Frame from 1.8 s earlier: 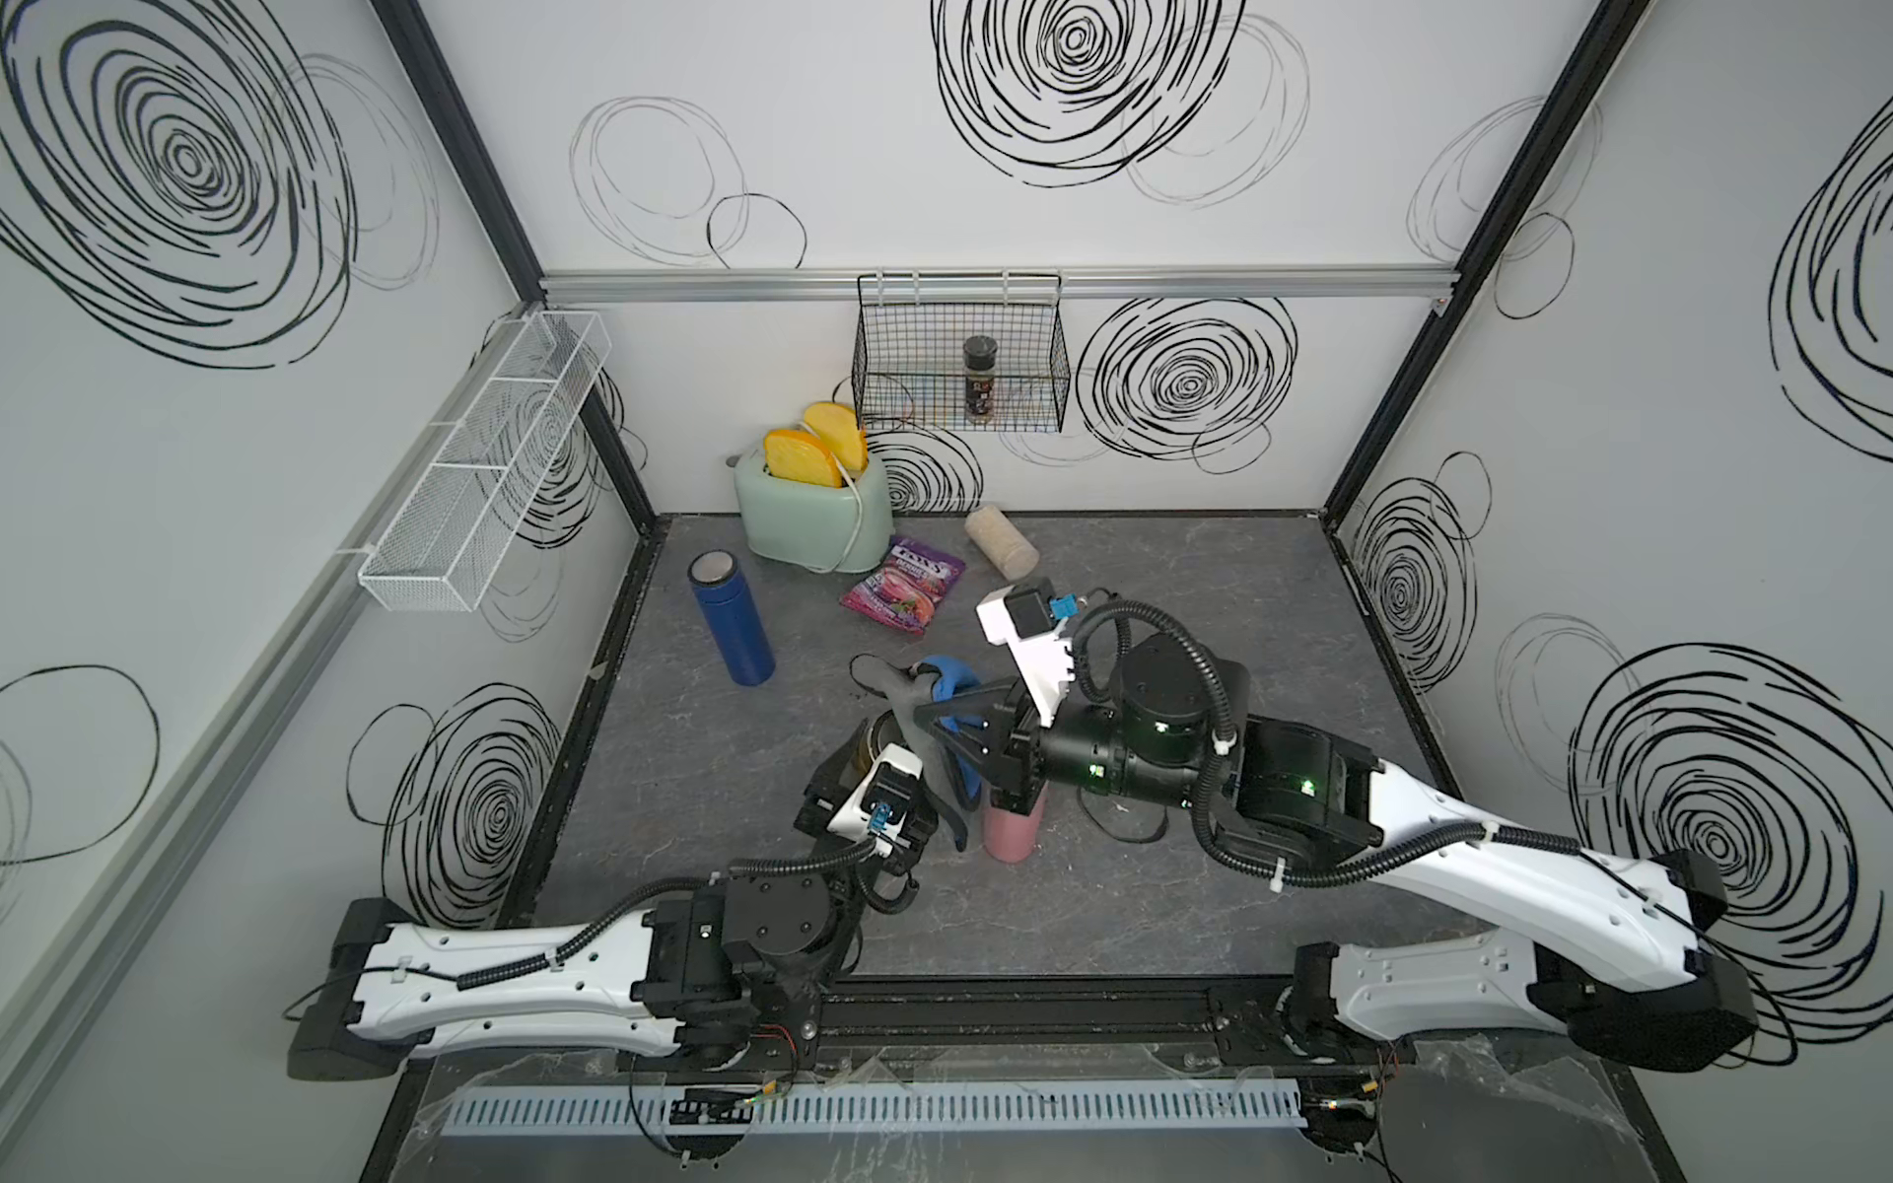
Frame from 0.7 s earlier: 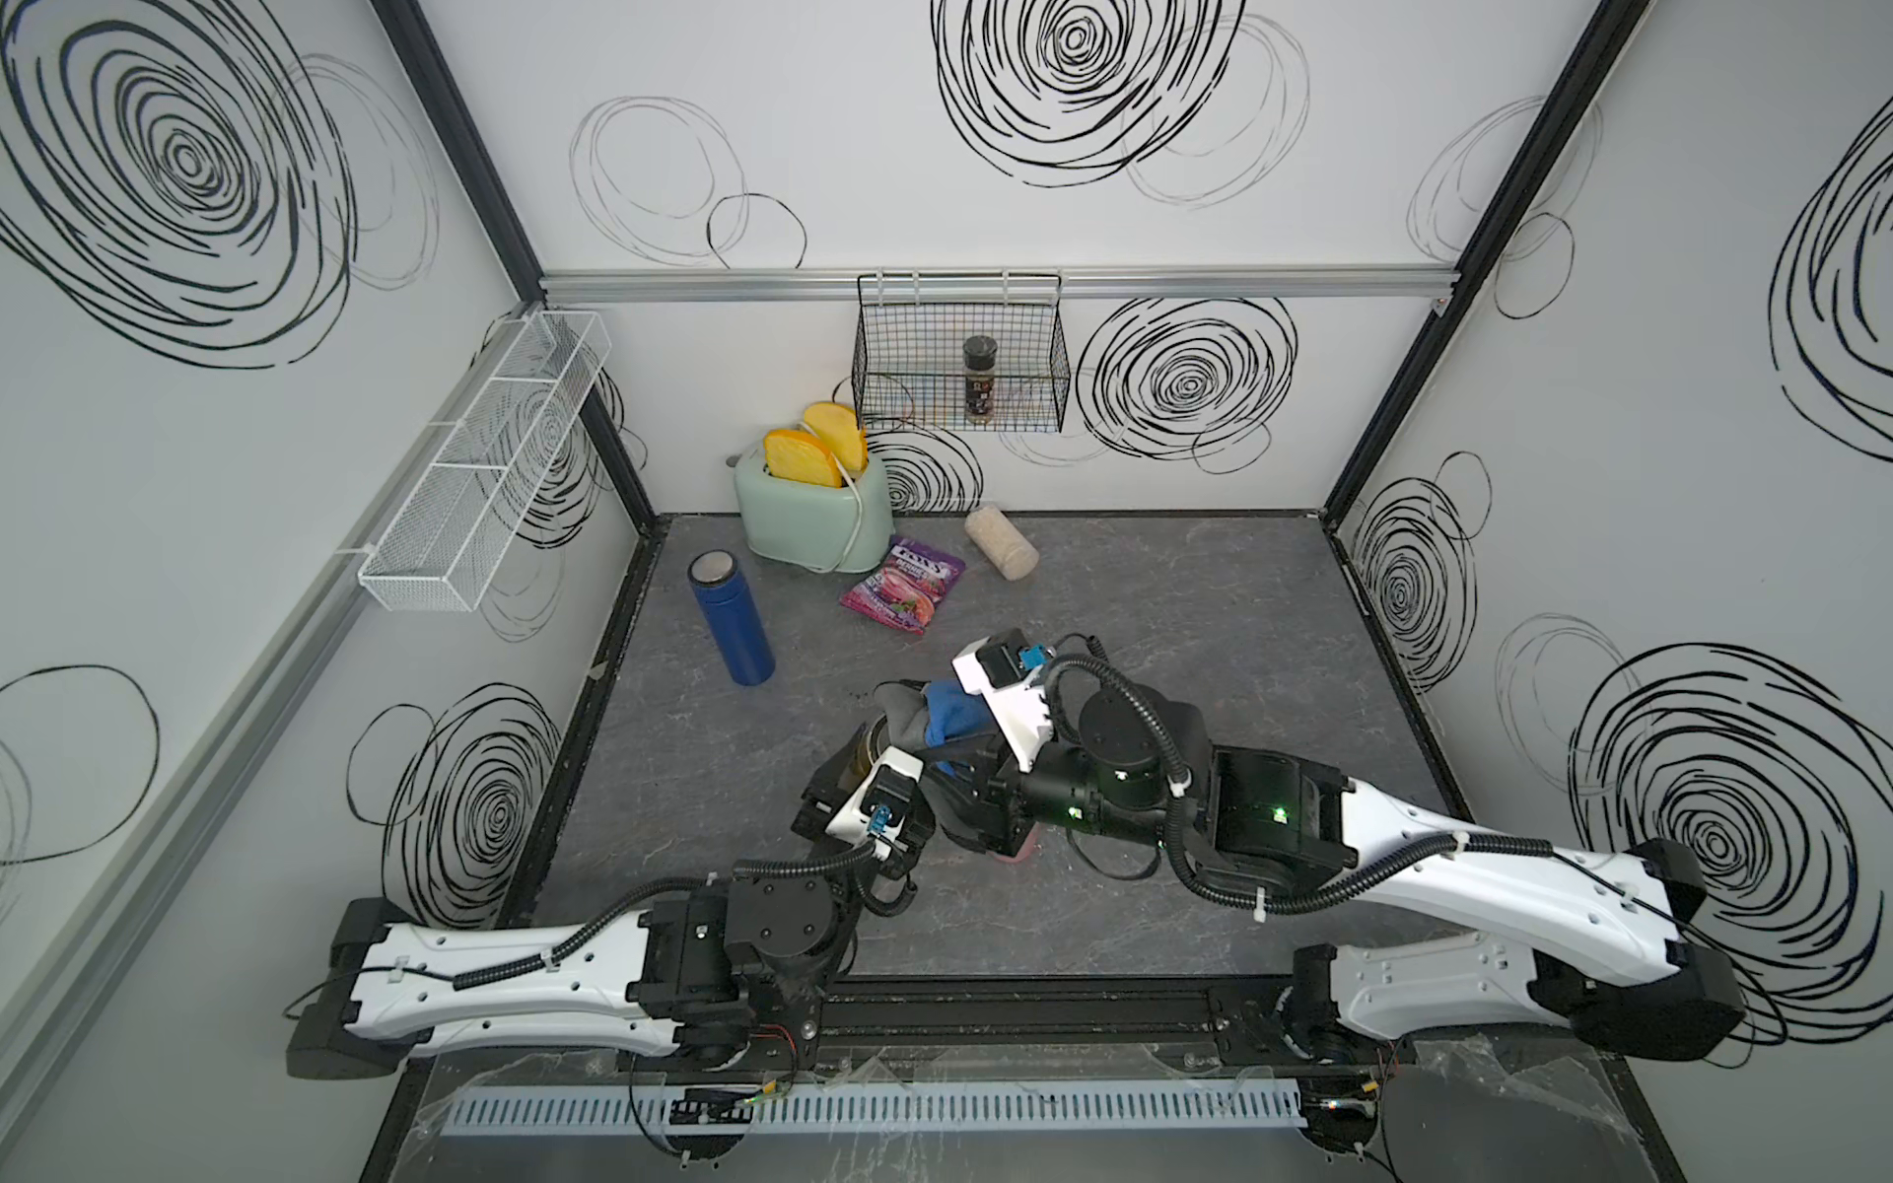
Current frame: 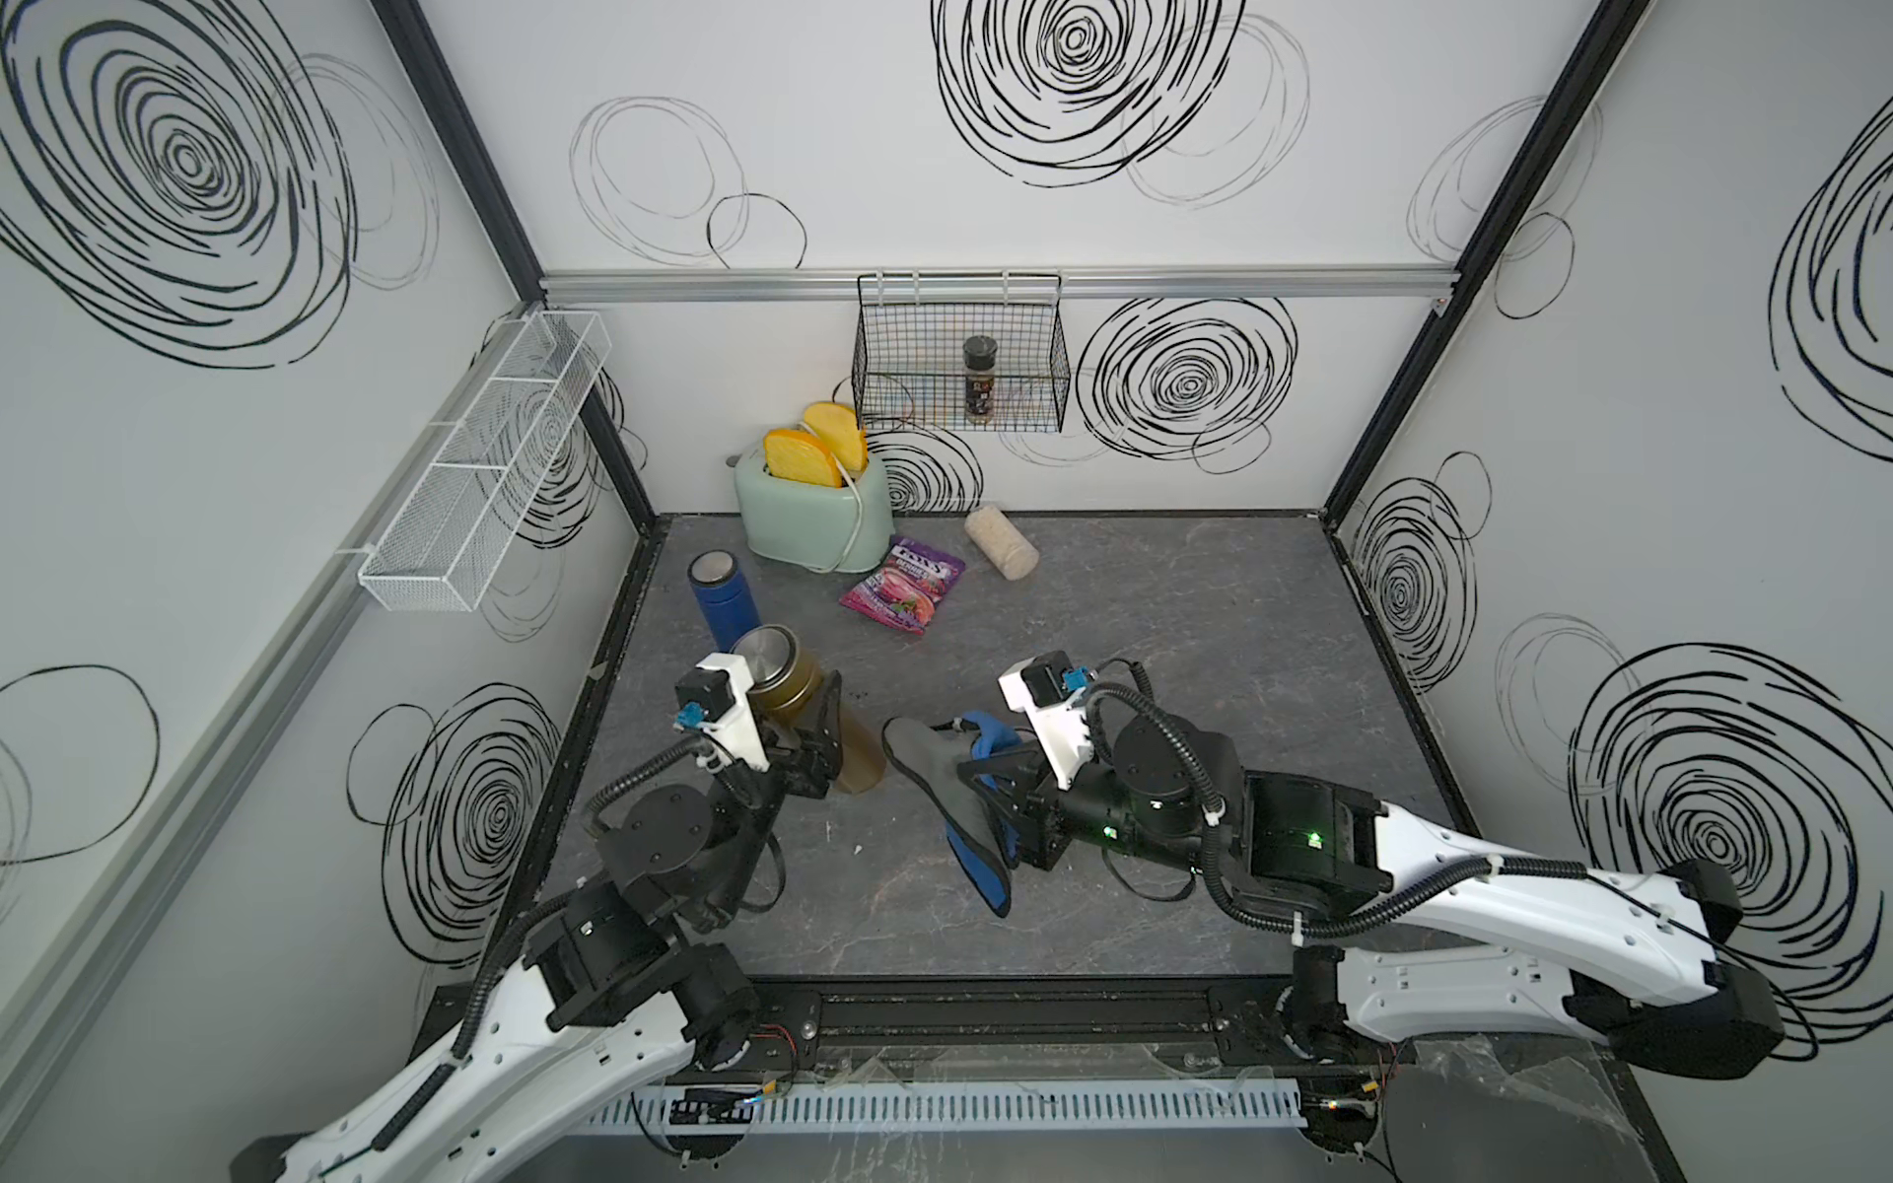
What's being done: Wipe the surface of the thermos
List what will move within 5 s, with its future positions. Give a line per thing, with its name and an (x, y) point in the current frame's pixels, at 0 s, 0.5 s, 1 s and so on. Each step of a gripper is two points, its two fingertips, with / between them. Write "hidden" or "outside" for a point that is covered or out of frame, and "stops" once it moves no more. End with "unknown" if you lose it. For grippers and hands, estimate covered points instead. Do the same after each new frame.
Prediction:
gold thermos: (810, 710) (833, 688) (842, 672) (837, 647) (819, 646) stops
blue and grey cloth: (958, 801) (958, 824) (961, 828) (964, 787) (955, 794) (968, 770) (940, 814) (954, 797) (948, 803) (992, 765) (1125, 716)
left gripper: (831, 677)/(775, 713) (837, 633)/(786, 682) (837, 616)/(790, 669) (821, 604)/(779, 657) stops
right gripper: (961, 766)/(964, 778) (939, 794)/(942, 806) (929, 793)/(932, 805) (951, 740)/(954, 752) (936, 754)/(939, 766) (958, 722)/(961, 734) (937, 763)/(940, 775) (951, 744)/(954, 756) (947, 750)/(950, 762) (1006, 724)/(1009, 735) (1145, 667)/(1146, 679)

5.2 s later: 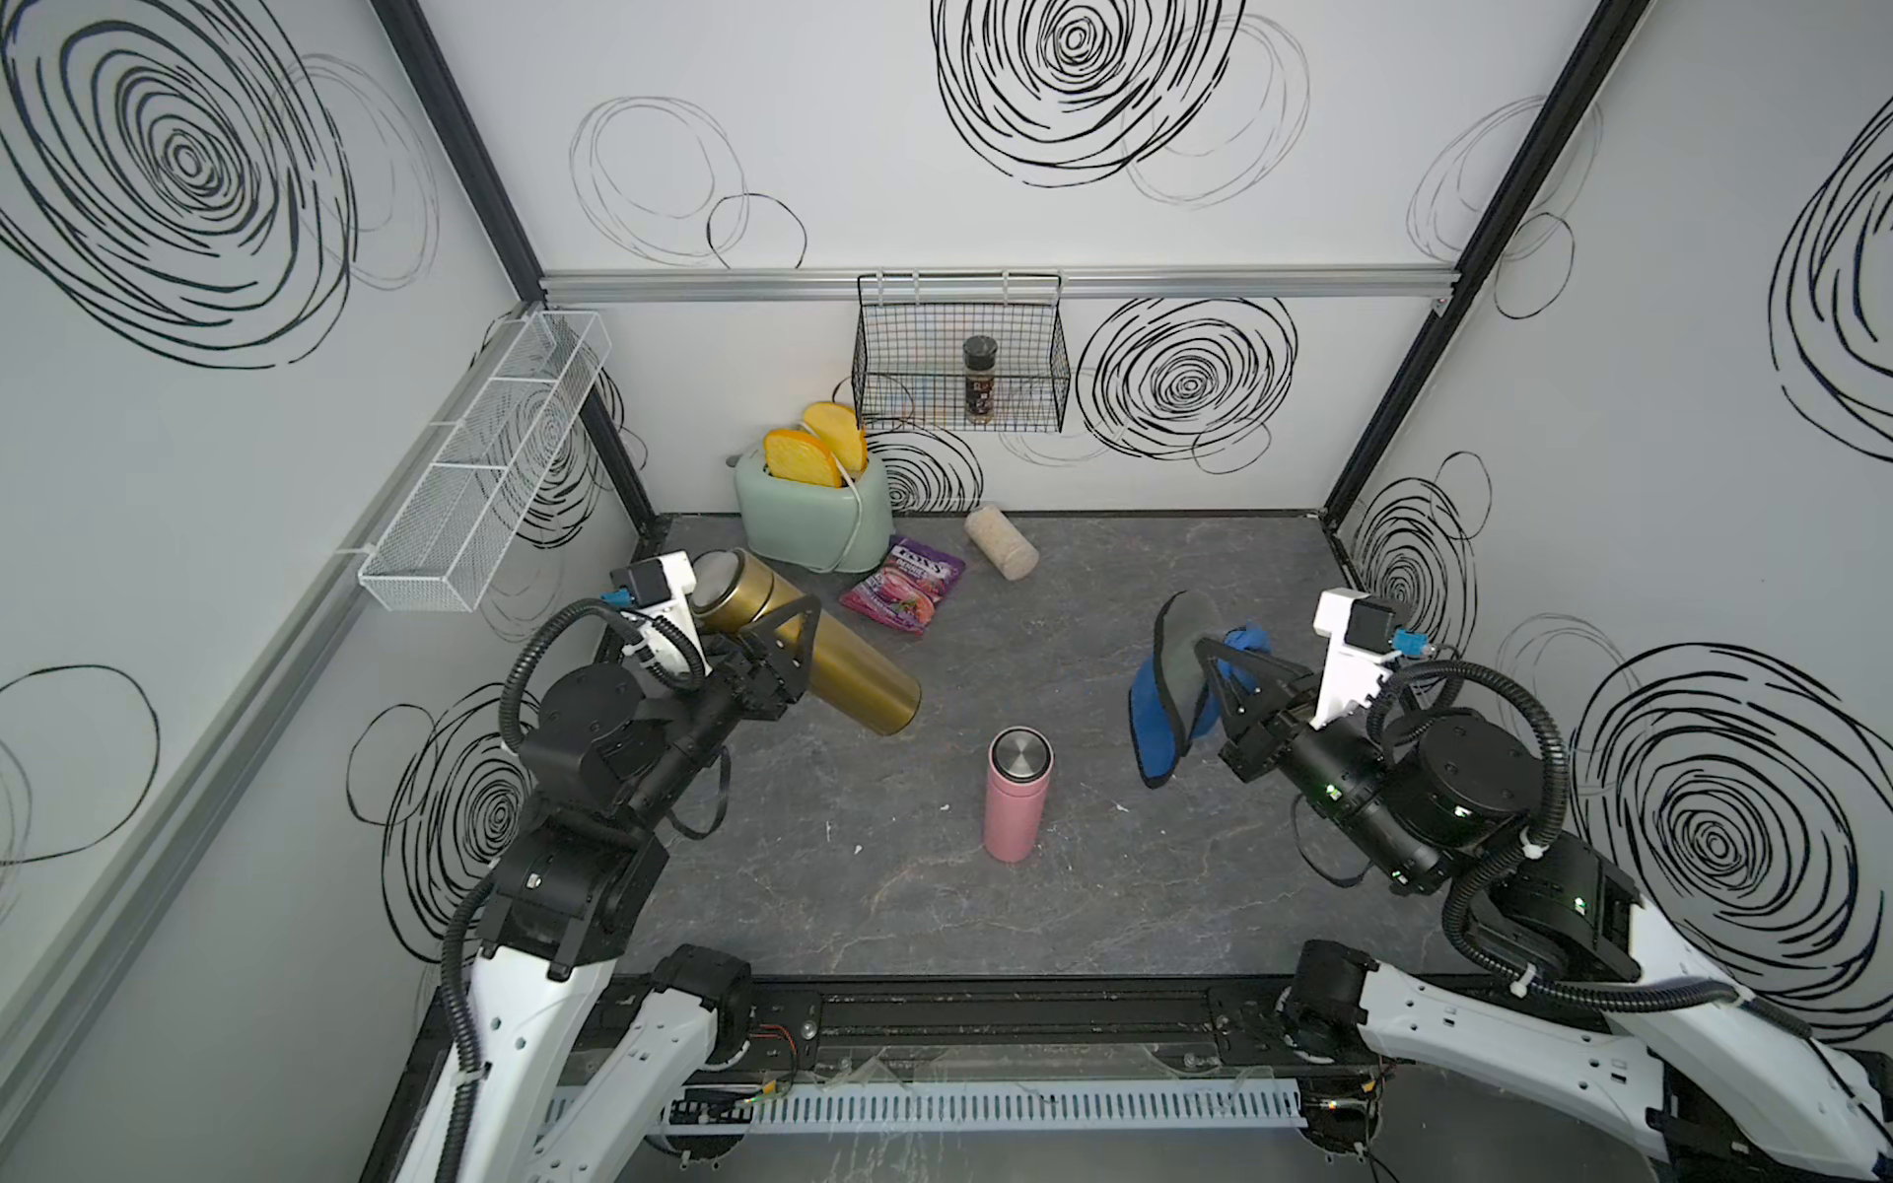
blue and grey cloth: (1180, 698) (1186, 702) (1181, 722) (1172, 745) (1165, 754) (1165, 756) (1165, 760) (1166, 763) stops
left gripper: (813, 600)/(769, 654) (826, 624)/(777, 660) (831, 630)/(781, 657) (831, 625)/(781, 649) (835, 622)/(784, 641) (842, 613)/(790, 629) (847, 609)/(793, 624) (850, 609)/(791, 623) (853, 615)/(784, 625) (848, 634)/(776, 640) (849, 649)/(775, 655)
right gripper: (1201, 645)/(1201, 657) (1196, 641)/(1196, 653) (1191, 659)/(1191, 671) (1184, 680)/(1184, 692) (1175, 689)/(1175, 701) (1174, 691)/(1174, 703) (1175, 693)/(1175, 705) (1178, 695)/(1178, 707) stops

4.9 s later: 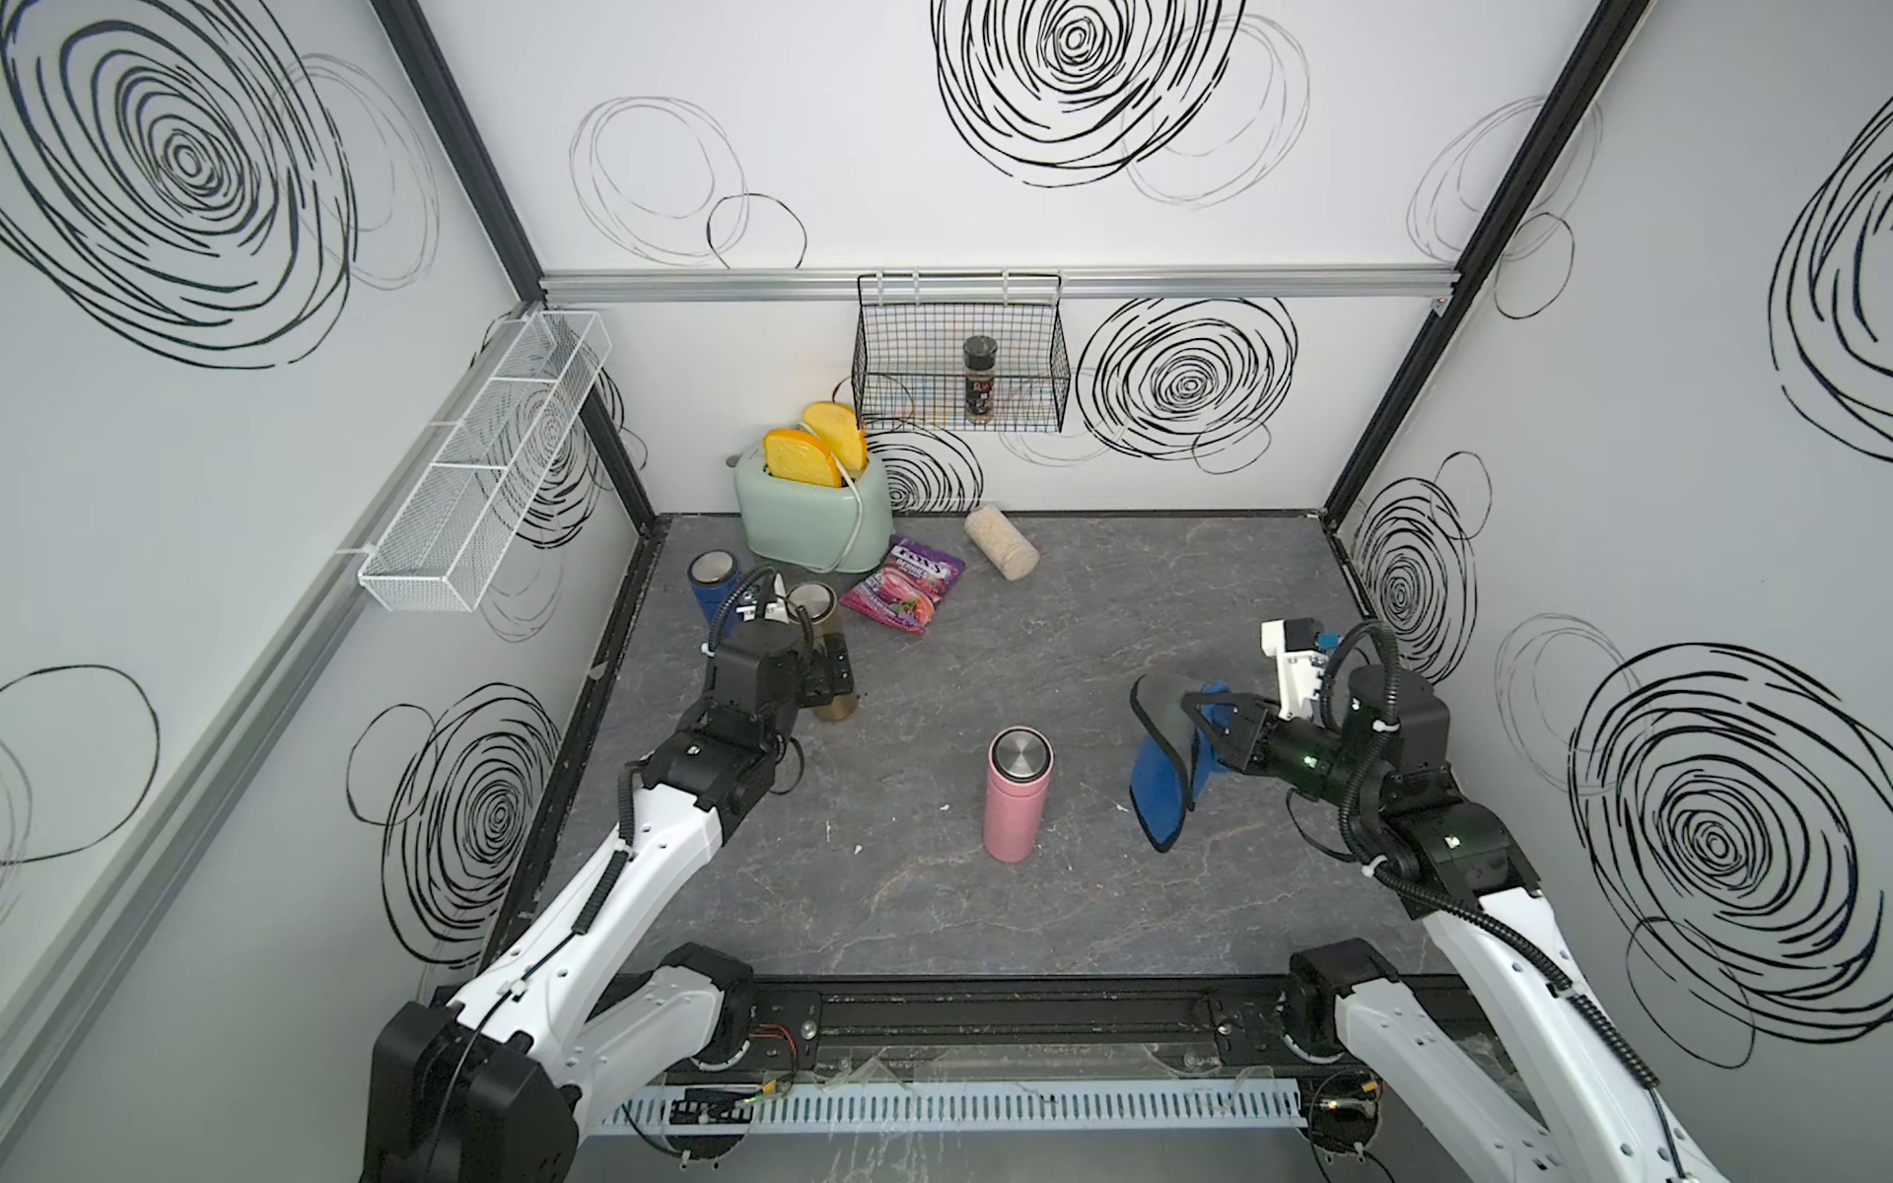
pink thermos: (1014, 796) (1014, 796) (1014, 796) (1014, 796) (1014, 796) (1015, 796) (1020, 802) (1020, 813) (1002, 843) (984, 872) (978, 887)
blue and grey cloth: (1174, 766) (1180, 796) (1159, 878) (1156, 896) (1148, 898) (1141, 898) (1127, 882) (1111, 870) (1090, 871) (1070, 872) (1054, 892)
left gripper: (846, 645)/(772, 651) (858, 662)/(784, 668) (955, 799)/(896, 775) (1017, 781)/(976, 731) (1045, 787)/(989, 747) (1067, 793)/(999, 761) (1059, 794)/(996, 769) (1050, 804)/(990, 781) (1032, 848)/(970, 809) (1014, 891)/(951, 838) (1003, 918)/(944, 853)
right gripper: (1186, 698)/(1186, 710) (1189, 725)/(1189, 736) (1154, 807)/(1154, 819) (1156, 828)/(1156, 840) (1142, 845)/(1142, 856) (1129, 856)/(1129, 868) (1120, 829)/(1120, 841) (1108, 813)/(1108, 825) (1085, 842)/(1085, 854) (1062, 870)/(1062, 882) (1043, 894)/(1043, 906)

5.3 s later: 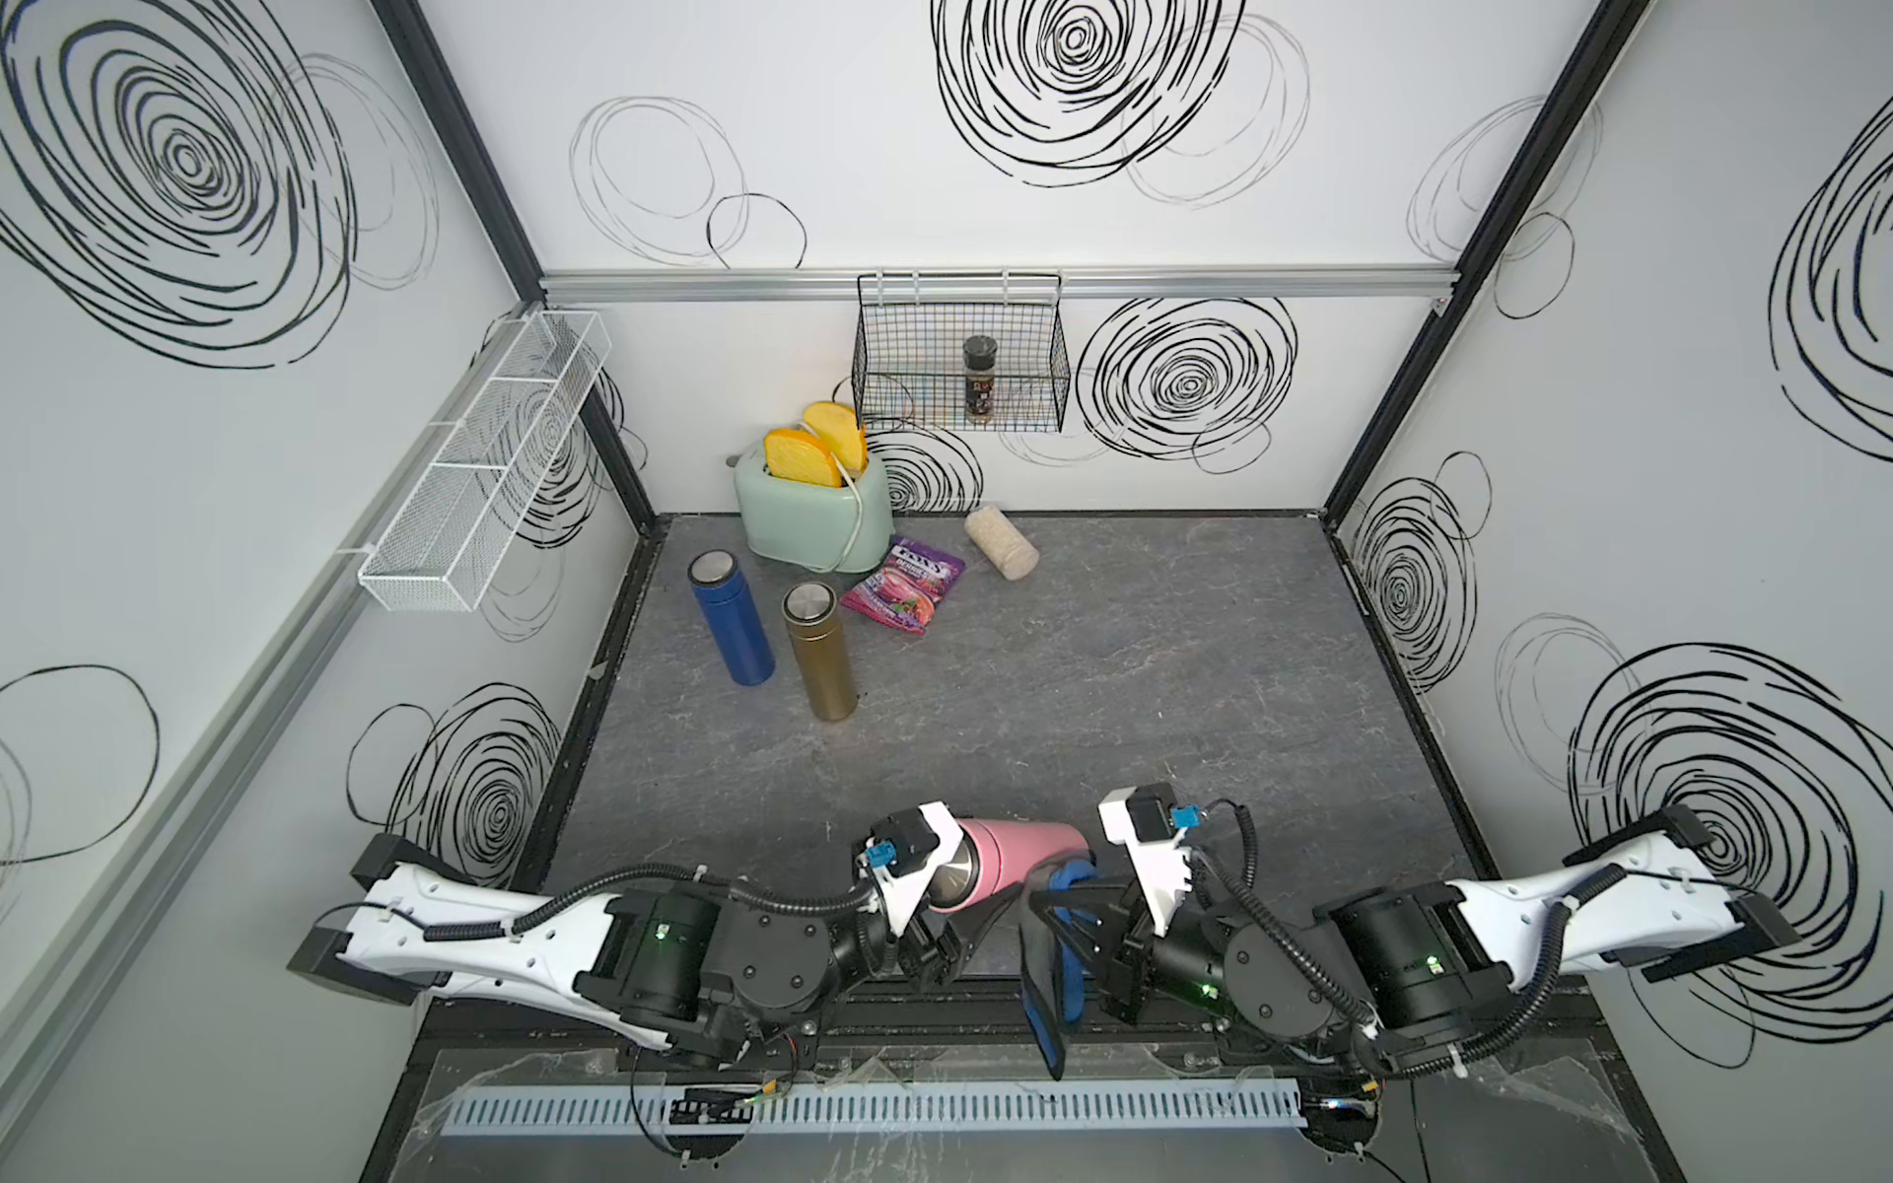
pink thermos: (1003, 861) (988, 867) (958, 852) (973, 883) (975, 889) (970, 883) (978, 884) (998, 882) (1002, 862) (1010, 843) (1026, 847)
blue and grey cloth: (1056, 949) (1074, 938) (1032, 875) (1013, 871) (1006, 890) (1034, 912) (1071, 910) (1058, 900) (1072, 893) (1077, 890) (1042, 897)
left gripper: (1012, 896)/(970, 831) (1003, 878)/(970, 828) (991, 887)/(932, 846) (985, 889)/(951, 842) (973, 875)/(948, 831) (973, 861)/(941, 823) (991, 860)/(954, 823) (1006, 858)/(972, 816) (1019, 838)/(979, 799) (1031, 818)/(986, 784) (1039, 819)/(994, 784)
right gripper: (1038, 896)/(1038, 908) (1071, 881)/(1068, 893) (1009, 846)/(1006, 858) (998, 846)/(995, 858) (992, 868)/(985, 878) (1022, 903)/(1010, 911) (1061, 909)/(1049, 916) (1043, 874)/(1031, 883) (1058, 882)/(1046, 891) (1054, 889)/(1042, 898) (1027, 888)/(1015, 891)

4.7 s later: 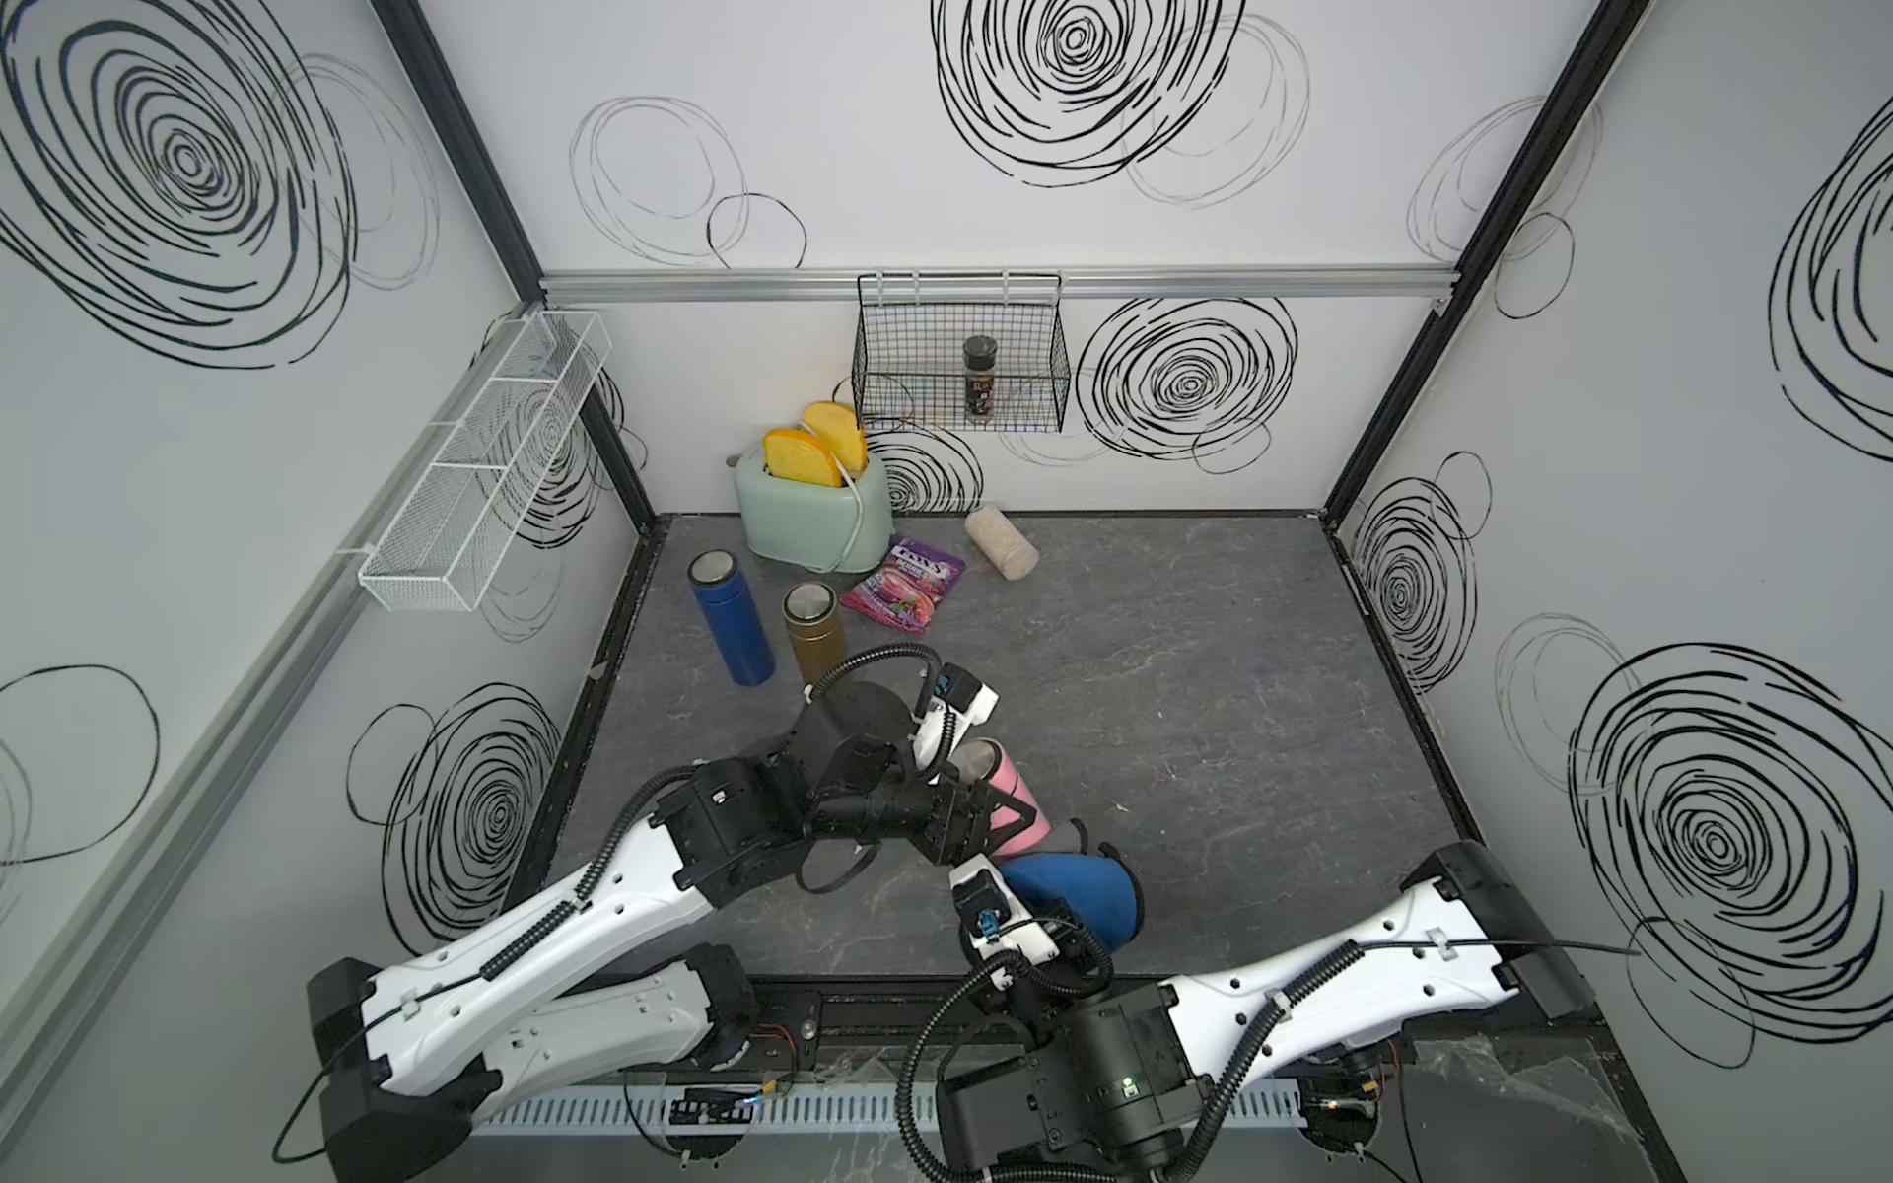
pink thermos: (1017, 840) (1032, 852) (1025, 852) (1017, 848) (1008, 858) (1006, 895) (991, 862) (976, 859) (983, 882) (990, 899) (960, 890)
blue and grey cloth: (1071, 890) (1023, 902) (1004, 920) (1007, 912) (1027, 895) (1036, 842) (1048, 838) (1022, 816) (996, 796) (1000, 847) (1019, 861)
left gripper: (1035, 813)/(991, 781) (1041, 822)/(997, 787) (1034, 822)/(990, 787) (1025, 825)/(984, 788) (1013, 838)/(992, 821) (1009, 862)/(1026, 898) (999, 862)/(1011, 912) (994, 880)/(996, 925) (1003, 908)/(999, 948) (1003, 914)/(1004, 959) (984, 921)/(932, 876)
right gripper: (1041, 884)/(1029, 893) (1017, 890)/(1006, 890) (1009, 901)/(997, 897) (1004, 882)/(992, 882) (1019, 855)/(1010, 864) (1030, 818)/(1029, 829) (1039, 815)/(1042, 827) (1013, 781)/(1016, 793) (965, 810)/(968, 822) (989, 848)/(984, 859) (1016, 848)/(1010, 859)

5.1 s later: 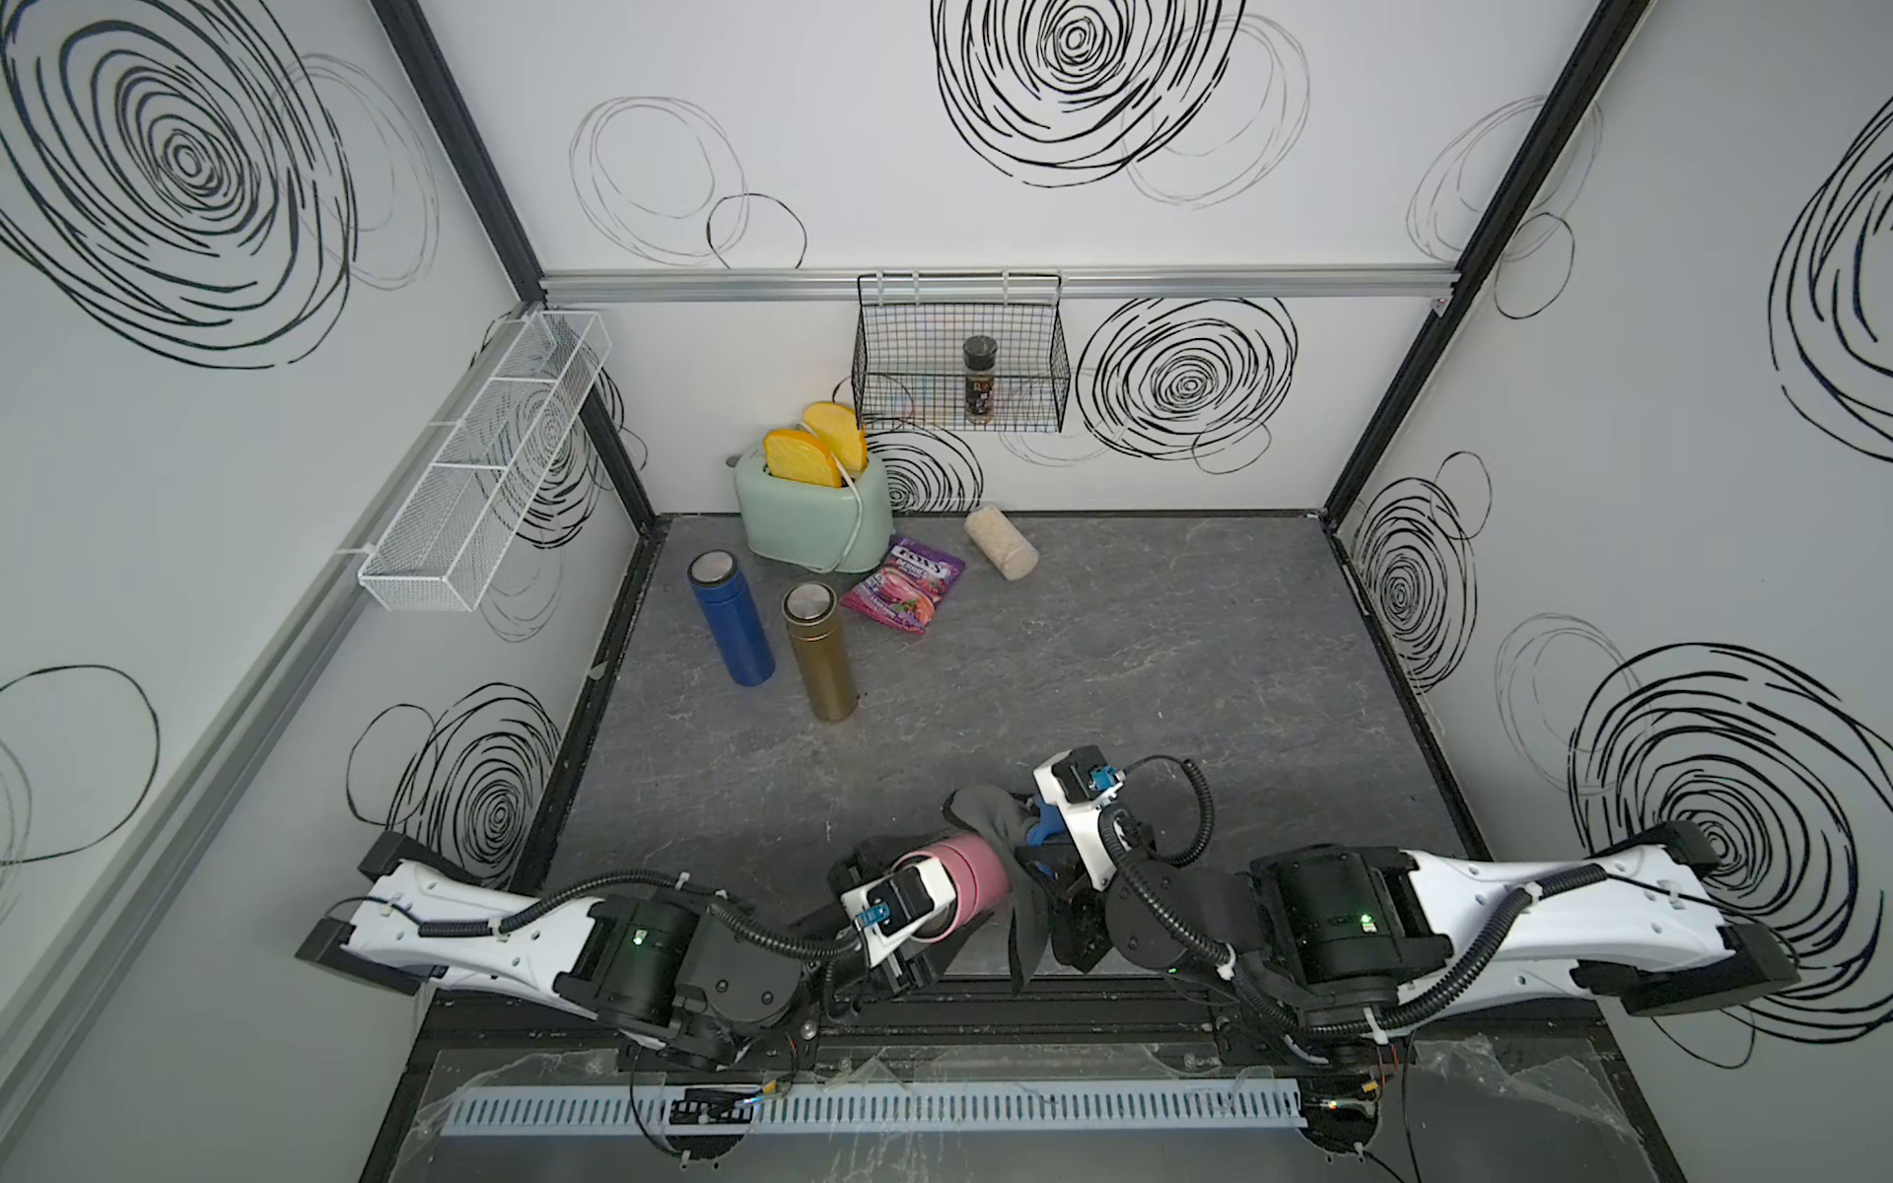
pink thermos: (952, 887) (967, 861) (973, 859) (977, 861) (982, 862) (979, 857) (980, 830) (997, 805) (1003, 802) (998, 809) (991, 813)
blue and grey cloth: (1023, 861) (1041, 893) (1044, 924) (1030, 932) (1019, 933) (1064, 940) (1101, 943) (1107, 943) stops
left gripper: (979, 923)/(914, 855) (1000, 881)/(938, 843) (997, 859)/(942, 833) (994, 862)/(946, 831) (992, 867)/(949, 831) (999, 852)/(945, 829) (1010, 838)/(949, 817) (1015, 835)/(951, 798) (1013, 842)/(944, 797) (1022, 843)/(951, 808) (1029, 829)/(955, 797)
right gripper: (1021, 846)/(1014, 858) (1029, 864)/(1023, 875) (1031, 887)/(1021, 897) (1018, 893)/(1006, 902) (1011, 894)/(999, 903) (1070, 897)/(1060, 907) (1109, 891)/(1103, 903) (1119, 889)/(1113, 900) stops

